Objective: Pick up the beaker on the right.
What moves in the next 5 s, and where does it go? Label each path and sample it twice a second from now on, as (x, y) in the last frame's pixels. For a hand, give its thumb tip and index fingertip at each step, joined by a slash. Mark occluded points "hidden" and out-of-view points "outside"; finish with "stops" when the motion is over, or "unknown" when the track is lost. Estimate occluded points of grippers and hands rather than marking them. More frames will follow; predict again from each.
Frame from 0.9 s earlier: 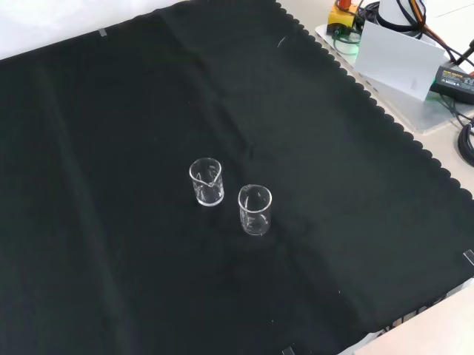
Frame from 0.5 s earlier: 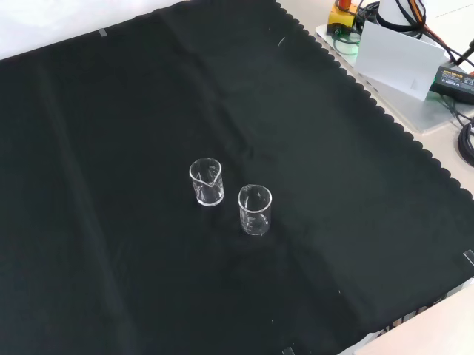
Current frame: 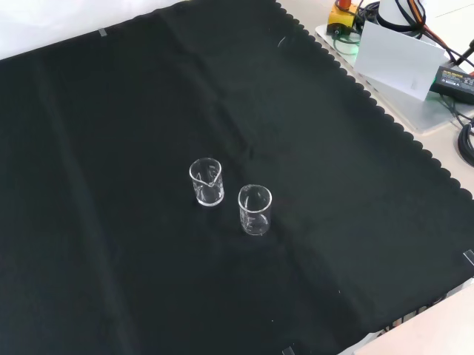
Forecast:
white and black robot hand: outside outside outside (218, 19)/(167, 5) (219, 43)/(165, 33) (222, 73)/(166, 68) (225, 96)/(169, 97) (228, 117)/(171, 124) (230, 131)/(173, 141) (231, 145)/(175, 156) (232, 154)/(175, 166)

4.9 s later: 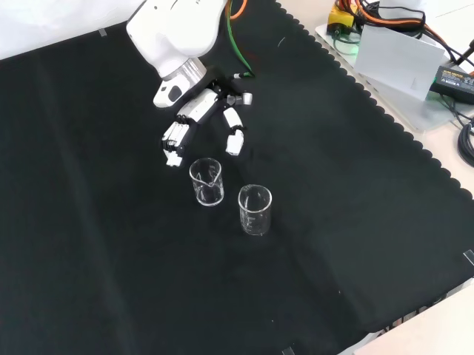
white and black robot hand: (232, 152)/(175, 164) (232, 160)/(175, 172) (233, 163)/(175, 177) (231, 166)/(174, 180) (230, 169)/(175, 181) (231, 172)/(179, 185) (231, 176)/(182, 189) (231, 179)/(183, 192) (230, 182)/(184, 195) (229, 184)/(186, 197) (230, 183)/(191, 195)

